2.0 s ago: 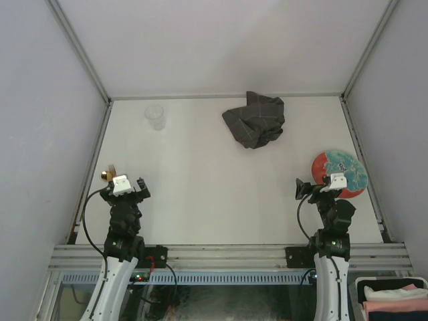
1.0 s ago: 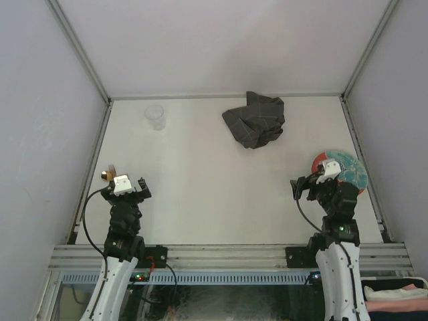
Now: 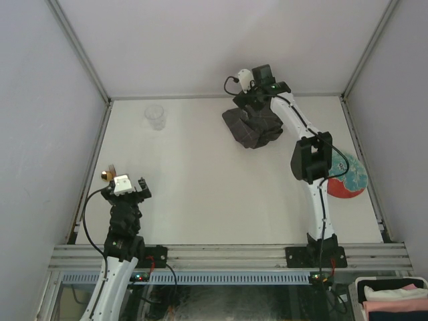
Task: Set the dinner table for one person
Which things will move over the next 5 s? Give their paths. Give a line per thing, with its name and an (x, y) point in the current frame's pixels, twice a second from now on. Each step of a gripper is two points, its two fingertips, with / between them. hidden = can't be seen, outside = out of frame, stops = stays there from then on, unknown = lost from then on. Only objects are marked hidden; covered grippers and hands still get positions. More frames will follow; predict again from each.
dark grey checked cloth: (255, 121) (252, 126) (250, 130) (227, 128) (220, 139) (221, 133) (223, 138) (225, 142) (223, 155) (176, 196) (188, 192)
left gripper: (111, 183)/(141, 179) (114, 181)/(144, 179) (120, 180)/(150, 180) (124, 139)/(155, 150) (161, 126)/(181, 145) (195, 136)/(203, 168) (201, 127)/(210, 154) (208, 132)/(209, 135) (207, 137)/(209, 140) (170, 140)/(171, 142) (173, 128)/(175, 131)
right gripper: (244, 118)/(258, 107) (252, 130)/(259, 121) (255, 122)/(258, 121) (240, 119)/(243, 118) (230, 126)/(233, 125) (229, 121)/(232, 120) (229, 126)/(231, 124) (232, 126)/(235, 124) (226, 138)/(236, 134) (250, 150)/(261, 140) (248, 153)/(263, 143)

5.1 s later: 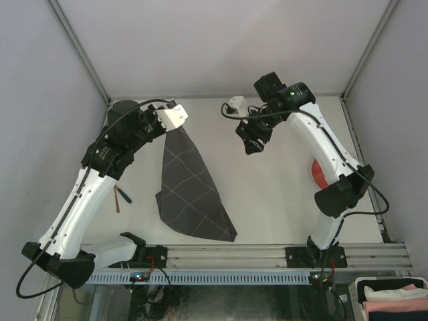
dark grey checked cloth: (191, 191) (191, 187) (191, 185) (190, 184) (190, 181) (191, 175) (191, 176) (204, 165) (222, 148) (218, 155) (207, 179)
left gripper: (173, 126)/(175, 128) (175, 118)/(177, 120) (175, 116)/(177, 119) (174, 118)/(176, 120) (175, 112)/(177, 115) (173, 113)/(175, 116) (173, 114)/(175, 116) (173, 115)/(175, 118) (173, 117)/(175, 120) (164, 124)/(166, 127) (153, 136)/(155, 139)
right gripper: (247, 154)/(263, 143) (227, 169)/(240, 157) (207, 165)/(218, 153) (204, 165)/(215, 151) (200, 173)/(210, 159) (210, 166)/(218, 149) (196, 160)/(205, 144) (212, 142)/(217, 133) (235, 119)/(237, 117) (238, 121)/(240, 119) (238, 133)/(240, 130)

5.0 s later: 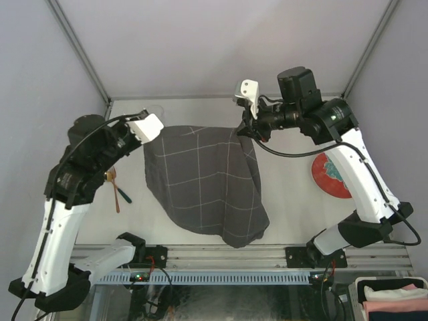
dark grey checked cloth: (207, 181) (221, 184) (211, 179) (205, 175) (206, 178) (210, 172) (212, 164) (210, 166) (210, 171) stops
left gripper: (152, 137)/(154, 140) (176, 139)/(178, 142) (179, 123)/(181, 125) (169, 132)/(171, 134) (169, 134)/(171, 137) (172, 121)/(174, 124) (174, 107)/(176, 111) (169, 104)/(174, 117) (166, 97)/(176, 124) (169, 101)/(179, 126) (170, 101)/(183, 124)
right gripper: (238, 134)/(240, 131) (243, 136)/(245, 134) (245, 117)/(254, 107) (253, 145)/(263, 132) (249, 164)/(258, 149) (246, 171)/(254, 155) (243, 169)/(252, 154) (238, 164)/(246, 150) (227, 152)/(235, 137) (206, 138)/(214, 123) (194, 134)/(199, 125)

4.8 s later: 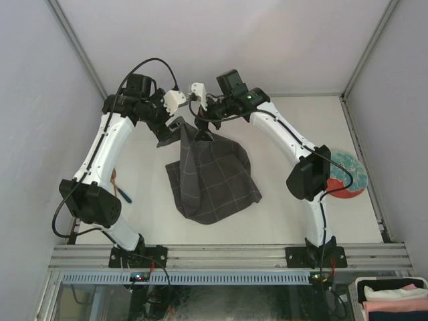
left gripper: (169, 100)/(181, 124) (170, 107)/(183, 129) (169, 120)/(180, 142) (166, 125)/(177, 144) (162, 121)/(176, 140) (161, 123)/(175, 142) (159, 124)/(173, 143) (157, 131)/(171, 151) (157, 131)/(172, 151) (156, 134)/(170, 154) (155, 137)/(169, 157)
right gripper: (195, 140)/(203, 126) (193, 131)/(197, 124) (200, 138)/(207, 125) (234, 152)/(241, 138) (254, 186)/(259, 172) (254, 190)/(259, 176) (254, 193)/(259, 180) (254, 195)/(259, 182) (251, 199)/(256, 186) (250, 198)/(255, 187) (250, 196)/(254, 188)

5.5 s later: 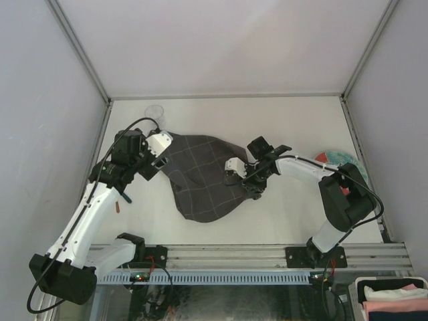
dark grey checked cloth: (205, 175) (209, 172) (214, 167) (213, 163) (211, 161) (211, 161) (210, 161) (196, 163) (188, 165) (184, 165) (184, 165)
left gripper: (154, 141)/(167, 160) (155, 143)/(168, 163) (170, 146)/(180, 167) (208, 155)/(213, 176) (237, 161)/(240, 180) (245, 159)/(251, 173) (242, 160)/(243, 163) (196, 147)/(198, 149) (171, 125)/(178, 133) (165, 96)/(181, 114) (136, 130)/(151, 146)
right gripper: (249, 194)/(252, 190) (256, 178)/(258, 176) (255, 156)/(257, 154) (248, 145)/(250, 143) (246, 140)/(248, 138) (246, 141)/(248, 139) (251, 144)/(256, 139) (263, 148)/(270, 139) (258, 155)/(265, 143) (238, 165)/(244, 151) (219, 178)/(222, 163)

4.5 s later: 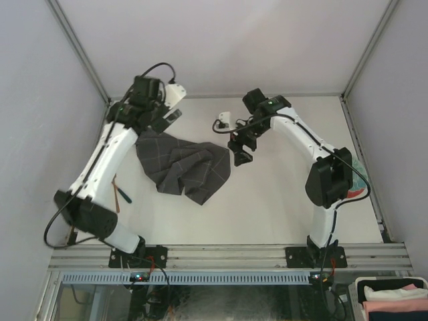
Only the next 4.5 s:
dark grey checked cloth: (184, 165) (184, 165) (184, 165) (182, 166) (182, 168) (189, 172) (200, 178) (209, 175) (212, 167) (213, 168)
left gripper: (165, 94)/(181, 112) (133, 133)/(148, 148) (125, 142)/(141, 159) (125, 146)/(140, 163) (126, 151)/(141, 168) (127, 159)/(143, 175) (132, 169)/(149, 185) (153, 173)/(166, 192) (186, 167)/(195, 187) (215, 166)/(224, 185)
right gripper: (236, 166)/(242, 151) (217, 179)/(221, 164) (203, 194)/(203, 178) (200, 194)/(201, 180) (200, 192)/(200, 182) (208, 191)/(209, 185) (226, 186)/(227, 183) (240, 165)/(242, 163) (234, 144)/(236, 142) (232, 141)/(236, 139)

